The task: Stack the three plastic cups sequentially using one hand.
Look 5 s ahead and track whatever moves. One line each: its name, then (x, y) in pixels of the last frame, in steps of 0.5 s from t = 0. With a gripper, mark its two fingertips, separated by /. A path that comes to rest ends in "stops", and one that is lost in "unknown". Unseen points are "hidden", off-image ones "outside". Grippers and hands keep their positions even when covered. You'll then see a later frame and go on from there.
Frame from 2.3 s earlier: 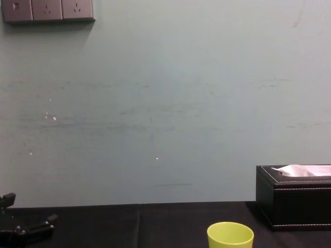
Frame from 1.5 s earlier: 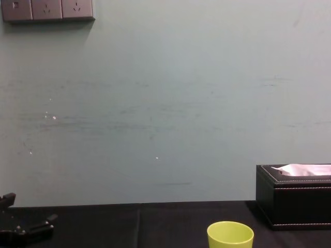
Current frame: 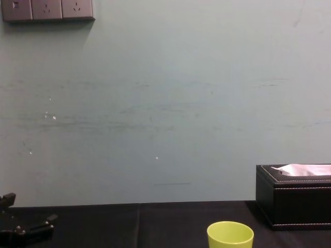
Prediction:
purple plastic cup: hidden hidden hidden (309, 247) (305, 228) (262, 198) (239, 196) (233, 202) (229, 208) (230, 211) (230, 237)
right gripper: outside outside outside outside (277, 233)/(309, 221) (236, 199)/(262, 189) (214, 198)/(239, 188) (209, 204)/(234, 194) (205, 210)/(230, 200) (206, 214)/(230, 203) (203, 215)/(238, 199)

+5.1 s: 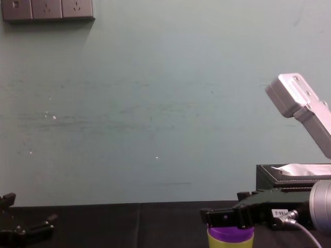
right gripper: (203, 215)/(240, 198) (209, 203)/(247, 188) (232, 218)/(272, 198) outside outside outside outside outside outside outside outside

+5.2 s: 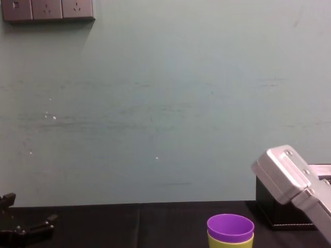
blue plastic cup: hidden hidden hidden hidden (219, 229) (218, 196) (223, 190) (229, 194) (229, 205) (228, 207) (228, 213)
right gripper: outside outside outside outside (192, 244)/(220, 229) (193, 206)/(219, 193) (200, 198)/(225, 187) (207, 200)/(231, 190) (207, 212)/(231, 200) (205, 214)/(230, 203) (205, 215)/(231, 201)

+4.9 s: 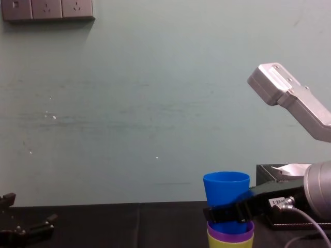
blue plastic cup: (228, 207) (231, 238) stops
right gripper: (205, 214)/(230, 203) (203, 215)/(236, 197) (202, 212)/(237, 192) (221, 209)/(260, 192) (254, 209)/(299, 197) (274, 213)/(323, 203) (275, 223)/(323, 212) (275, 228)/(323, 217) stops

